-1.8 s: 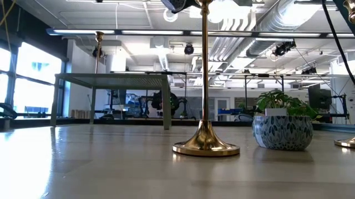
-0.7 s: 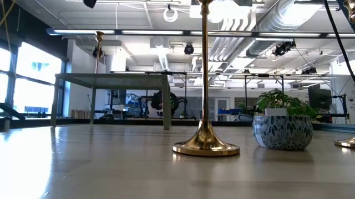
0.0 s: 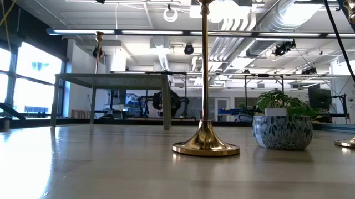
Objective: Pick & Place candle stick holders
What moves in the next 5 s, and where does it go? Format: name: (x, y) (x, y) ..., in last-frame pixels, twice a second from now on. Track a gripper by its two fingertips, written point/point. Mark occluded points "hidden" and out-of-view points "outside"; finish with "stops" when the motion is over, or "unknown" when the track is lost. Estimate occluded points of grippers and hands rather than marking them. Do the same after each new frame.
robot's right gripper: outside outside outside outside outside outside outside outside outside stops

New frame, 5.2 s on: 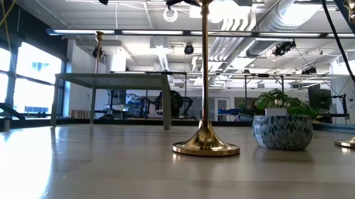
robot's left gripper: outside outside outside outside outside/(140, 1) outside outside outside outside stops

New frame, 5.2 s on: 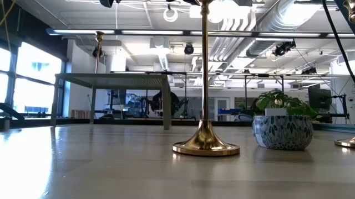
robot's left gripper: outside outside outside outside/(155, 4) outside outside outside outside outside outside outside
robot's right gripper: outside outside/(165, 1) outside/(165, 1) outside/(164, 1) outside/(165, 1) outside outside/(166, 1) outside/(167, 3) stops

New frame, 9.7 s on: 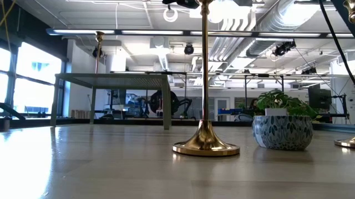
robot's right gripper: outside/(167, 0) outside/(167, 0) outside outside outside outside outside outside outside stops

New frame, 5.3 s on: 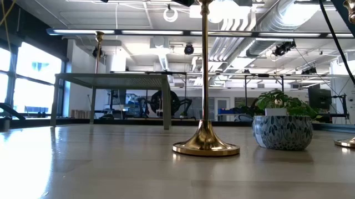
robot's left gripper: outside outside outside outside outside outside outside outside outside outside/(151, 7) (155, 37)/(152, 43)

